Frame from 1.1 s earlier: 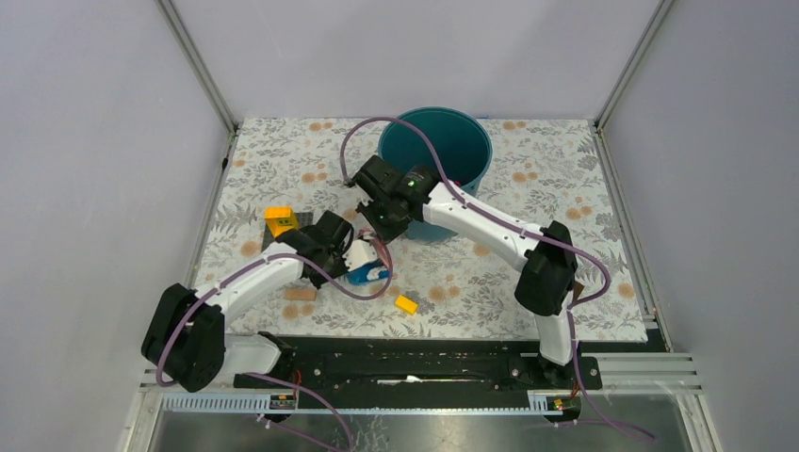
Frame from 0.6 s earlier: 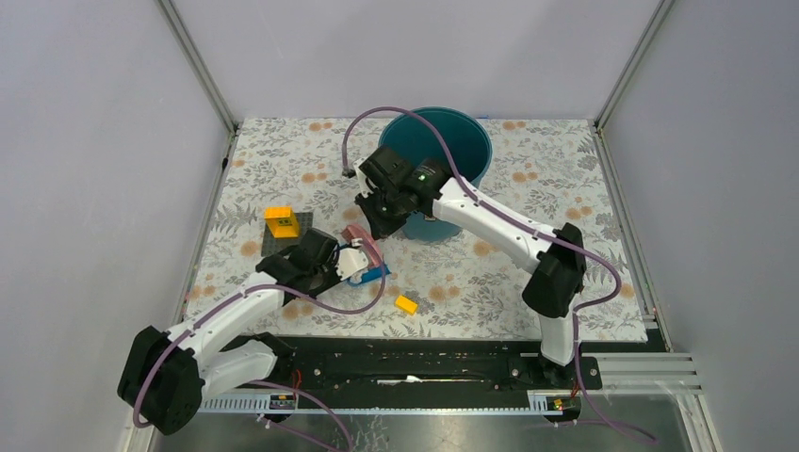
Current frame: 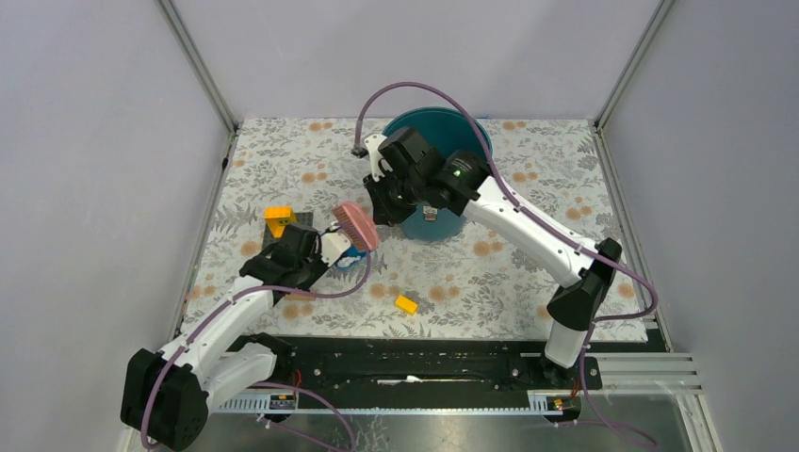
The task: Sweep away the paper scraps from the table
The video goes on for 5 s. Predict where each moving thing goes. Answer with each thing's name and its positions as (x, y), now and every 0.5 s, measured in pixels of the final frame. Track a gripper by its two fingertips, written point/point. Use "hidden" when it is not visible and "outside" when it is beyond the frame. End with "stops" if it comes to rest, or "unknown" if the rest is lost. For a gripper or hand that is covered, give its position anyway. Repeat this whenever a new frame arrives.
blue dustpan: (347, 253) (345, 232) (340, 166) (355, 115) (401, 109) (429, 125) (428, 116) (423, 94) (371, 56) (330, 105) (338, 190)
pink hand brush: (361, 222) (358, 178) (452, 85) (534, 67) hidden hidden hidden (549, 186) (551, 191) hidden hidden
white paper scraps: (351, 253) (344, 247) (340, 189) (355, 139) (382, 122) hidden hidden hidden hidden hidden hidden
robot's left gripper: (309, 271)/(313, 275) (304, 260)/(308, 265) (298, 201)/(303, 205) (306, 150)/(312, 154) (360, 141)/(364, 147) (376, 130)/(377, 137) (384, 116)/(381, 122) (378, 103)/(377, 108) (336, 66)/(340, 73) (295, 158)/(302, 161) (318, 223)/(324, 225)
robot's right gripper: (376, 220)/(377, 219) (374, 180)/(375, 179) (467, 77)/(467, 77) (557, 96)/(557, 95) (564, 157)/(565, 157) (562, 172)/(562, 172) (559, 171)/(559, 171) (552, 168)/(552, 168) (548, 178)/(548, 178) (541, 218)/(541, 218) (519, 267)/(519, 267)

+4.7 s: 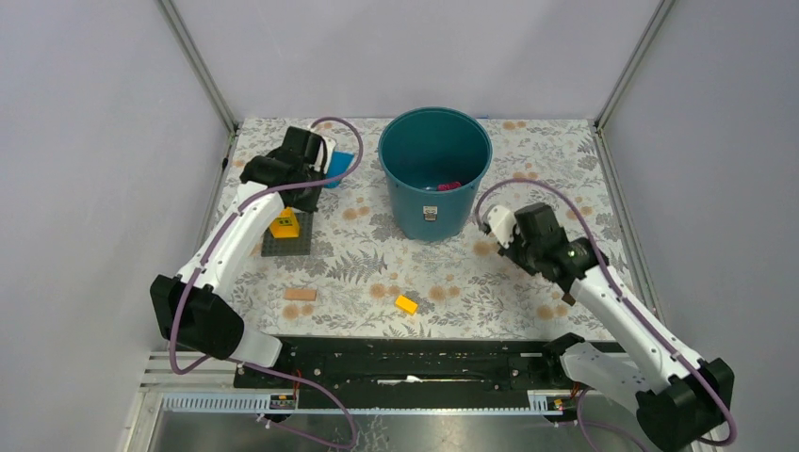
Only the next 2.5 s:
blue dustpan: (332, 169) (344, 211) (347, 242) stops
robot's left gripper: (303, 204)/(309, 206) (326, 240)/(331, 241) (329, 257)/(343, 259) (330, 256)/(348, 259) (329, 248)/(349, 252) (326, 214)/(350, 221)
robot's right gripper: (525, 254)/(525, 254) (517, 273)/(517, 273) (515, 267)/(515, 267) (484, 275)/(505, 246) (488, 258)/(517, 235) (523, 201)/(559, 203)

